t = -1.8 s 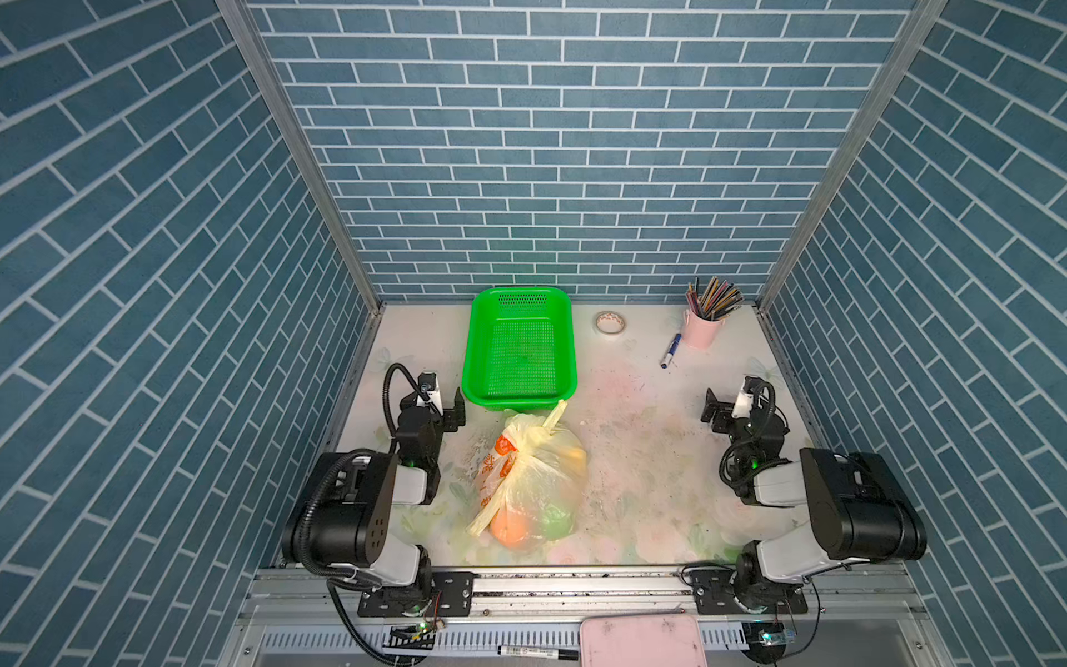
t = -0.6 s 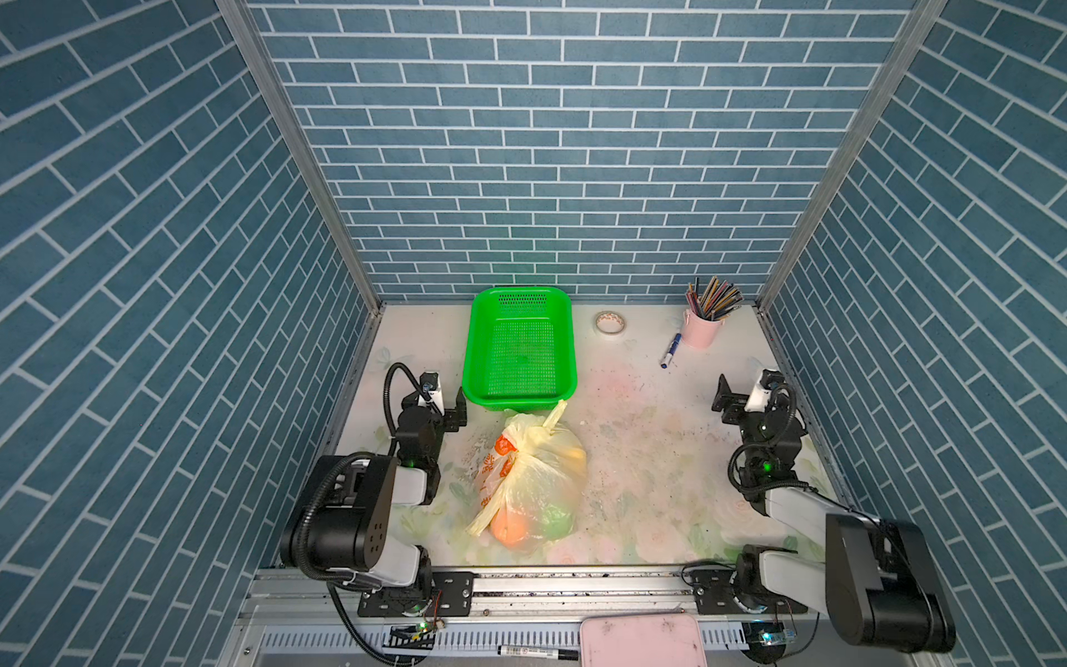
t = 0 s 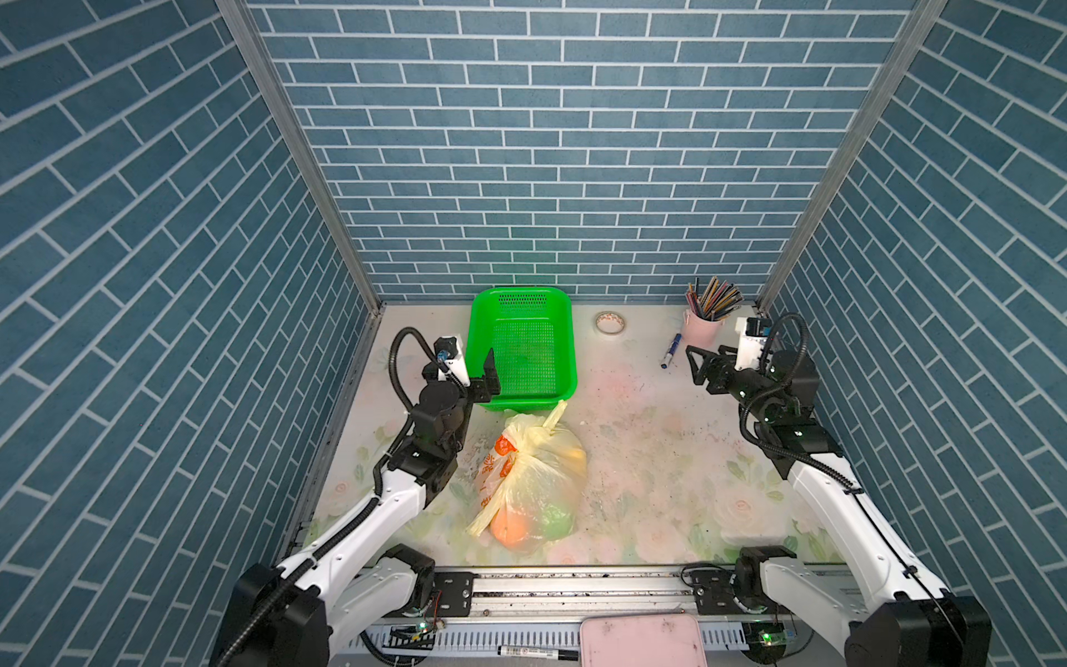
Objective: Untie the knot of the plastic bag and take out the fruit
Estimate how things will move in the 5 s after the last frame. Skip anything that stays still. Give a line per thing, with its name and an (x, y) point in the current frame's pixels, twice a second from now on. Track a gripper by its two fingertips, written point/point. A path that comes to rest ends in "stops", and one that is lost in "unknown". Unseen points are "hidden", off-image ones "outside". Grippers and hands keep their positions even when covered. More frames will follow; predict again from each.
robot's left gripper: (451, 351)/(491, 350) (499, 370)/(525, 370) (510, 419)/(528, 419) (519, 430)/(525, 430) (518, 429)/(518, 429) (508, 422)/(509, 422) (501, 421)/(504, 420) (488, 417)/(507, 414) (507, 432)/(533, 430) (514, 441)/(538, 439) (525, 446)/(533, 445)
robot's right gripper: (687, 348)/(717, 348) (610, 382)/(634, 369) (548, 445)/(569, 423) (528, 465)/(543, 448) (528, 461)/(529, 461) (550, 461)/(550, 461) (561, 466)/(566, 461) (547, 452)/(560, 439) (528, 470)/(542, 451) (534, 483)/(546, 466) (537, 476)/(542, 470)

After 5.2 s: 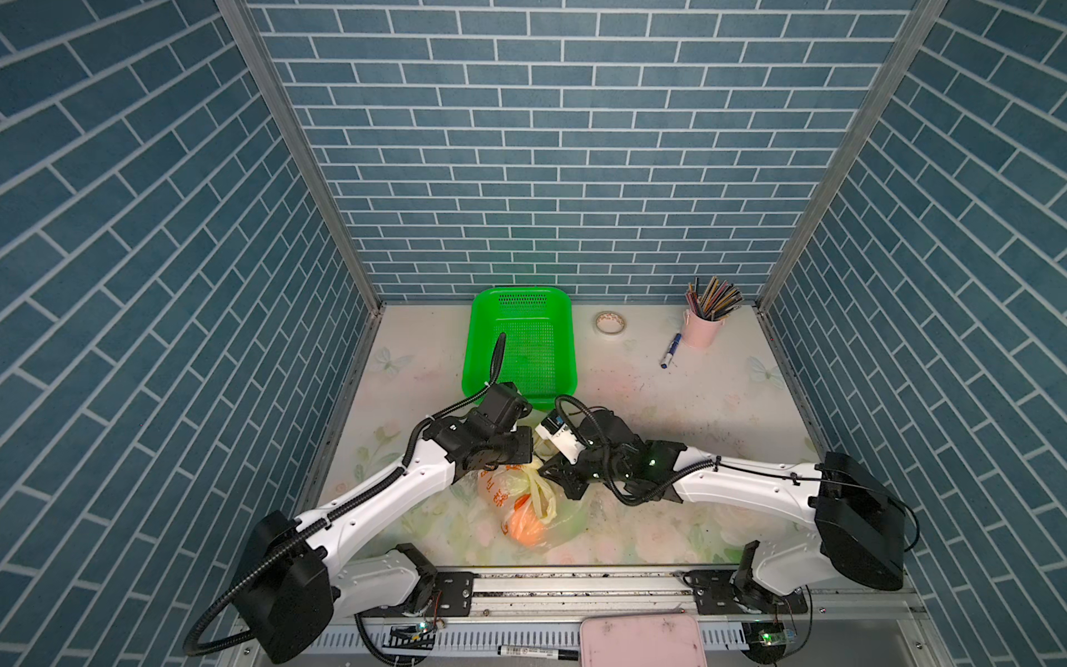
yellow plastic bag: (535, 479) (540, 474) (539, 465) (534, 465) (534, 466) (535, 467) (535, 461) (532, 447) stops
robot's left gripper: (526, 445)/(531, 444) (519, 438)/(520, 438) (496, 424)/(496, 424) (479, 417)/(492, 414) (487, 431)/(512, 423) (503, 439)/(526, 432) (506, 408)/(509, 407) (506, 353)/(506, 353) (504, 350)/(519, 344) (486, 379)/(504, 368) (535, 432)/(554, 426)
robot's right gripper: (539, 473)/(541, 470) (554, 465)/(554, 464) (578, 456)/(579, 455) (577, 461)/(589, 450) (560, 473)/(576, 437) (548, 480)/(559, 435) (544, 441)/(545, 440) (570, 464)/(571, 461) (563, 502)/(573, 475) (580, 420)/(603, 389) (569, 419)/(594, 400)

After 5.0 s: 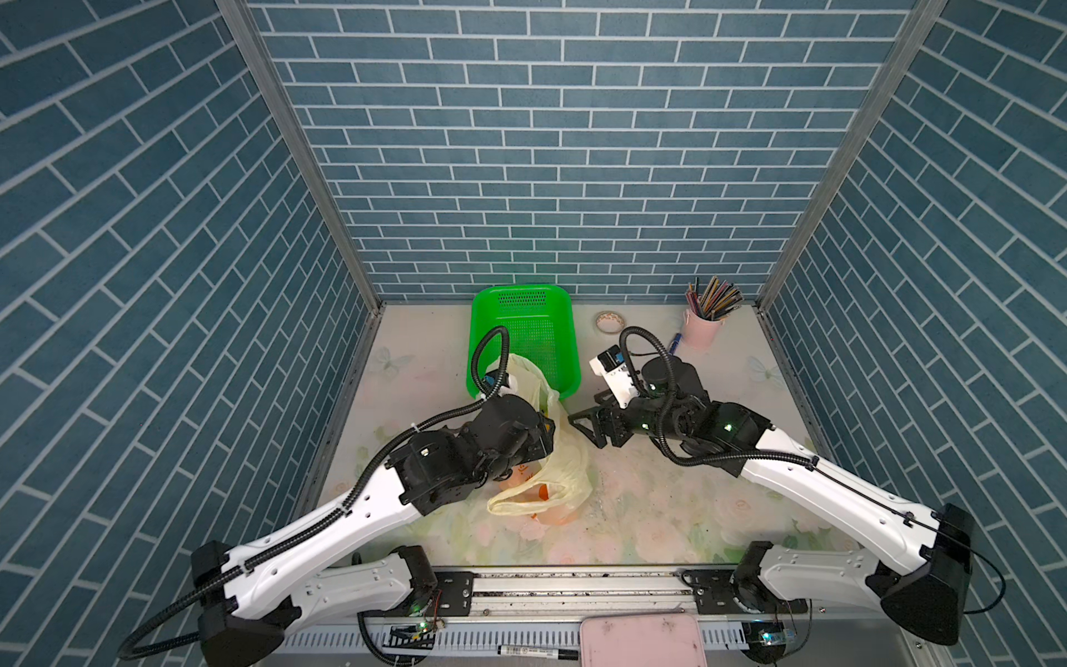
robot's left gripper: (535, 432)/(554, 426) (514, 431)/(542, 421) (520, 428)/(546, 420) (519, 427)/(529, 423) (476, 420)/(480, 418) (459, 415)/(463, 413) (440, 412)/(474, 401) (452, 379)/(488, 381) (455, 398)/(474, 396) (464, 403)/(482, 403) (464, 404)/(486, 404)
robot's right gripper: (569, 419)/(594, 400) (558, 424)/(582, 412) (553, 425)/(566, 421) (557, 416)/(559, 415) (583, 418)/(584, 418) (615, 431)/(616, 431) (624, 432)/(643, 430) (593, 403)/(615, 387) (514, 407)/(526, 375) (477, 391)/(481, 369) (476, 374)/(476, 373)

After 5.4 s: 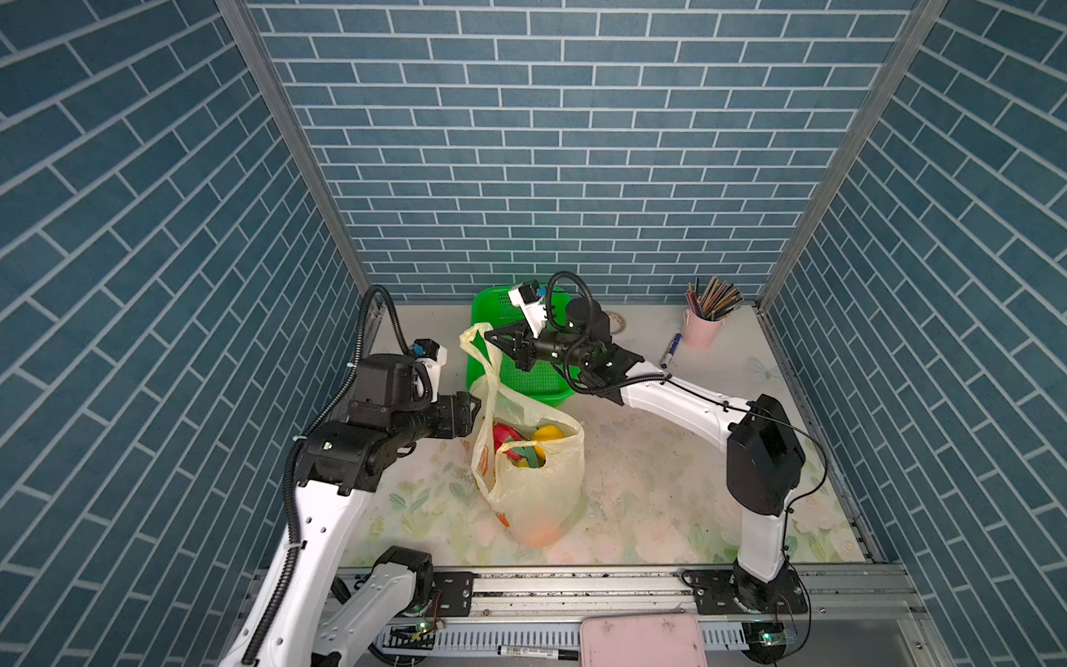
yellow plastic bag: (525, 452) (523, 460) (522, 460) (518, 460) (523, 451) (522, 449) (521, 452) (524, 462) (527, 472) (528, 477) (528, 482)
yellow-green pear: (527, 472) (527, 472) (527, 472) (527, 472) hidden hidden hidden hidden (528, 495) stops
robot's left gripper: (446, 402)/(481, 404) (467, 410)/(496, 411) (480, 419)/(512, 420) (462, 429)/(497, 428) (431, 438)/(467, 430) (445, 431)/(480, 425) (455, 402)/(488, 400) (500, 418)/(529, 419) (500, 445)/(530, 443) (492, 462)/(521, 457) (497, 454)/(525, 450)
robot's right gripper: (483, 337)/(484, 334) (484, 359)/(500, 352) (531, 385)/(554, 369) (517, 422)/(534, 399) (559, 380)/(572, 373) (559, 377)/(582, 368) (540, 372)/(559, 360) (525, 439)/(540, 424) (549, 525)/(557, 510) (570, 539)/(581, 518) (552, 497)/(568, 469)

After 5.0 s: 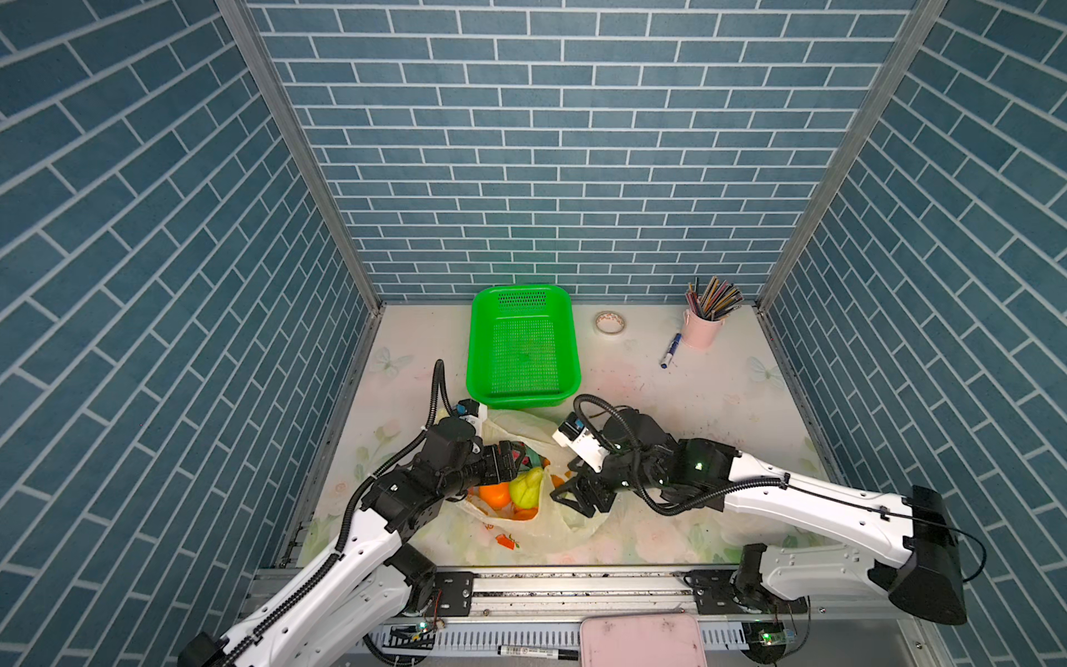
yellow-green pear: (527, 489) (527, 487) (525, 487) (523, 487) (522, 487) (528, 465) (542, 436) (555, 407) (560, 393) (557, 375) (535, 310)
robot's left gripper: (497, 454)/(525, 450) (478, 450)/(509, 442) (476, 452)/(507, 444) (476, 453)/(507, 444) (476, 453)/(507, 445) (479, 441)/(509, 437) (488, 409)/(518, 428) (530, 383)/(554, 422) (558, 375)/(576, 415) (554, 362)/(571, 391) (524, 302)/(547, 316)
robot's right gripper: (552, 497)/(568, 469) (517, 472)/(535, 449) (518, 475)/(544, 453) (511, 482)/(535, 466) (513, 477)/(526, 468) (523, 454)/(535, 447) (544, 412)/(553, 407) (563, 384)/(571, 380) (561, 384)/(568, 379) (560, 375)/(577, 366) (581, 348)/(606, 341)

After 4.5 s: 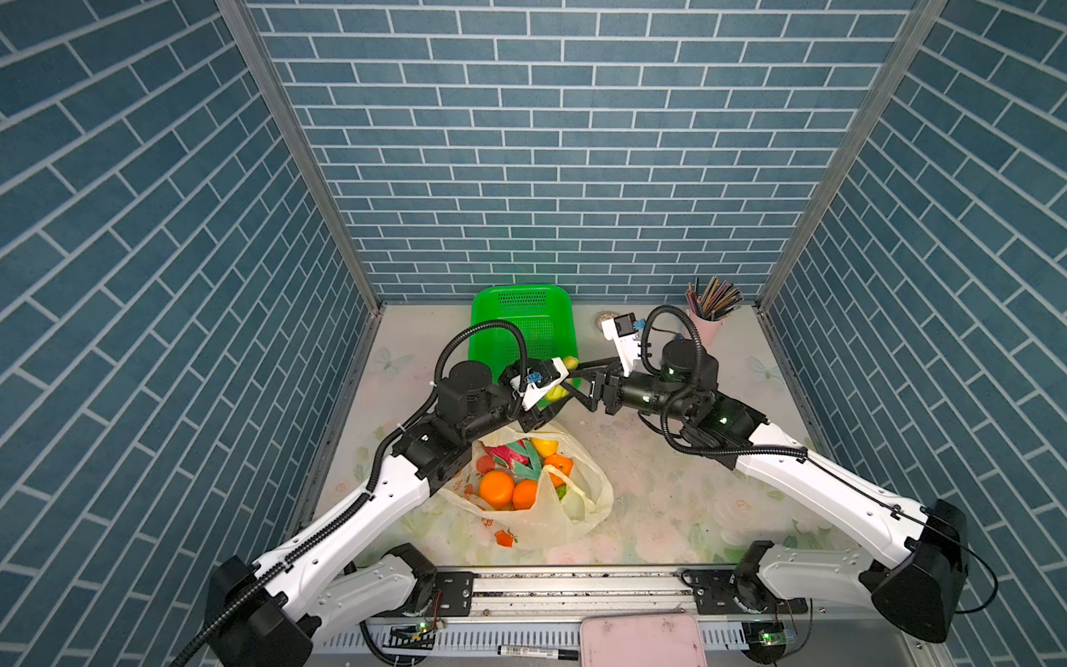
yellow-green pear: (558, 380) (535, 310) hidden hidden (510, 330) stops
robot's left gripper: (556, 365)/(572, 394) (525, 305)/(548, 320) (499, 300)/(521, 302) (497, 315)/(517, 314) (497, 323)/(520, 322) (493, 311)/(521, 310) (489, 259)/(525, 259) (501, 345)/(541, 356) (480, 443)/(519, 444) (480, 451)/(516, 451) (485, 458)/(517, 456)
robot's right gripper: (559, 377)/(575, 368) (581, 350)/(606, 342) (581, 349)/(606, 343) (580, 361)/(605, 355) (581, 366)/(606, 361) (582, 366)/(607, 361) (581, 368)/(606, 363) (573, 388)/(596, 382) (538, 447)/(552, 432) (527, 503)/(539, 481) (544, 571)/(548, 558)

